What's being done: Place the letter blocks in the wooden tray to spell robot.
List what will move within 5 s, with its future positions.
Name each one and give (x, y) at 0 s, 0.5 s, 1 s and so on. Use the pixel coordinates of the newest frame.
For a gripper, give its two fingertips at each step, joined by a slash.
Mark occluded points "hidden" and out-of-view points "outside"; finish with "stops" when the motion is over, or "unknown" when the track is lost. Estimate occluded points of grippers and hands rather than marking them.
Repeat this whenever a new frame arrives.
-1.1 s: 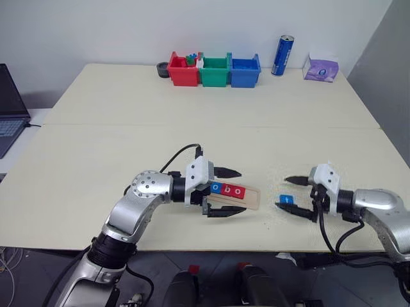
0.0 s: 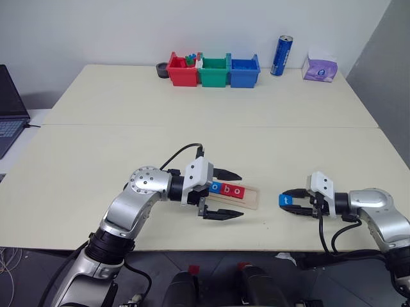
blue letter t block: (286, 200) (265, 190) (255, 195) (254, 195) (250, 194) (250, 194) (250, 194) (250, 194) (250, 193) (250, 189) (250, 189)
left gripper: (242, 178)/(243, 214) (224, 175)/(225, 209) (215, 172)/(215, 205) (216, 171)/(217, 204) (216, 170)/(217, 203) (217, 170)/(218, 203) (214, 173)/(216, 206) (202, 185)/(208, 218) (205, 185)/(211, 218) (200, 183)/(207, 215) (176, 178)/(185, 206)
right gripper: (282, 193)/(279, 206) (262, 184)/(259, 196) (253, 189)/(250, 201) (251, 189)/(248, 201) (249, 188)/(245, 201) (249, 185)/(245, 201) (250, 181)/(245, 204) (247, 205)/(245, 218) (246, 211)/(245, 213) (248, 200)/(247, 205) (262, 187)/(260, 205)

